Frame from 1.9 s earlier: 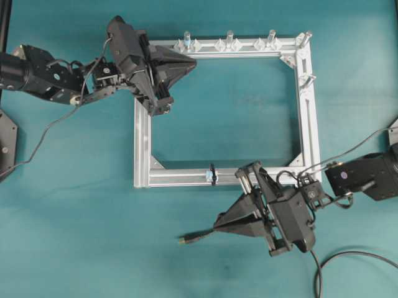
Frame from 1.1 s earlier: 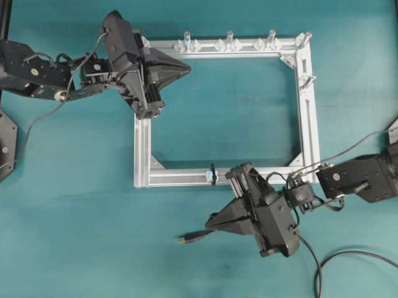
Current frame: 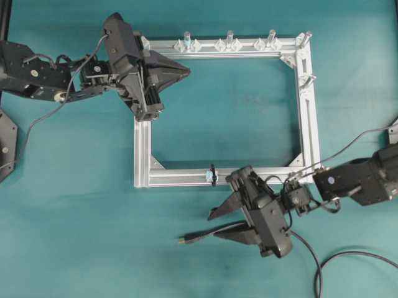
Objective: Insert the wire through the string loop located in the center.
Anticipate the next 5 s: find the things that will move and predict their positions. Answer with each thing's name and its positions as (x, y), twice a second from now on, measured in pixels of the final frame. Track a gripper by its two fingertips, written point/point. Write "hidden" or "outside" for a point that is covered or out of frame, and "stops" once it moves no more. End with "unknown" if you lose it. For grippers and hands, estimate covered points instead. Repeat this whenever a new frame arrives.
black USB cable: (302, 243) (302, 243) (302, 243) (304, 246) (304, 245) (308, 243) (312, 242) (315, 241) (317, 239) (323, 233) (327, 226)
robot's left gripper: (187, 70)/(188, 74) (185, 72)/(186, 76) (186, 75)/(187, 79) (186, 76)/(187, 79) (187, 77)/(188, 81) (186, 78)/(187, 82) (185, 79)/(186, 82) stops
robot's right gripper: (218, 242)/(209, 220) (216, 251)/(207, 230) (218, 249)/(209, 229) (218, 241)/(216, 236) (217, 241)/(215, 236) (220, 237)/(218, 232) (232, 234)/(230, 229) (233, 233)/(230, 228) (237, 229)/(235, 224) (250, 207)/(248, 202) (262, 182)/(261, 177)

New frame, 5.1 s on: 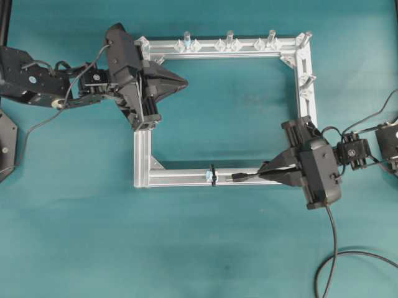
black USB cable: (327, 224) (328, 223) (328, 222) (326, 222) (322, 222) (313, 223) (301, 223) (297, 223) stops
robot's left gripper: (184, 82)/(185, 85) (184, 82)/(185, 85) (184, 82)/(185, 85) (184, 82)/(185, 85) (185, 84)/(186, 87) (186, 89)/(187, 92) (187, 94)/(188, 98) (186, 107)/(186, 111) (190, 144)/(190, 148) (188, 172)/(187, 176) (186, 170)/(185, 183)
robot's right gripper: (262, 179)/(261, 174) (264, 175)/(262, 170) (264, 173)/(263, 168) (264, 172)/(263, 167) (260, 172)/(259, 167) (239, 175)/(238, 170) (218, 177)/(217, 172) (213, 177)/(212, 172) stops

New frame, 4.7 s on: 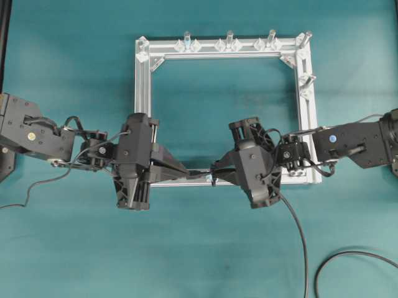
black USB cable: (297, 223) (297, 223) (297, 223) (297, 223) (298, 224) (298, 224) (298, 224) (299, 224) (296, 225) (274, 224) (257, 223)
robot's left gripper: (186, 173)/(186, 177) (194, 160)/(190, 196) (197, 159)/(193, 198) (195, 162)/(191, 199) (196, 173)/(194, 186) (196, 173)/(194, 186) (197, 172)/(196, 186) (198, 172)/(197, 186) (198, 173)/(197, 187) (172, 168)/(170, 182) (148, 165)/(147, 179)
robot's right gripper: (213, 177)/(212, 172) (213, 177)/(212, 172) (213, 177)/(212, 172) (213, 177)/(212, 172) (213, 177)/(212, 172) (213, 178)/(212, 173) (215, 178)/(214, 173) (217, 185)/(213, 166) (225, 185)/(220, 161) (231, 184)/(226, 160) (231, 184)/(226, 160)

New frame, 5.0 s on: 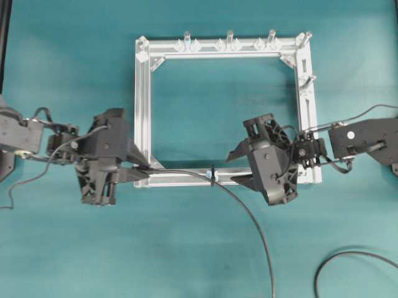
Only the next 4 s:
black USB cable: (256, 223) (250, 223) (244, 223) (244, 223) (252, 224) (257, 225) stops
robot's left gripper: (147, 165)/(146, 178) (122, 161)/(121, 175) (113, 162)/(113, 175) (113, 162)/(113, 175) (109, 154)/(108, 185) (112, 156)/(112, 183) (122, 144)/(121, 172) (122, 129)/(121, 158) (116, 114)/(116, 144)
robot's right gripper: (231, 184)/(226, 160) (231, 184)/(226, 160) (231, 184)/(226, 160) (231, 184)/(226, 160) (231, 184)/(226, 160) (231, 184)/(226, 160) (231, 180)/(226, 156) (237, 164)/(233, 138) (236, 153)/(234, 127)

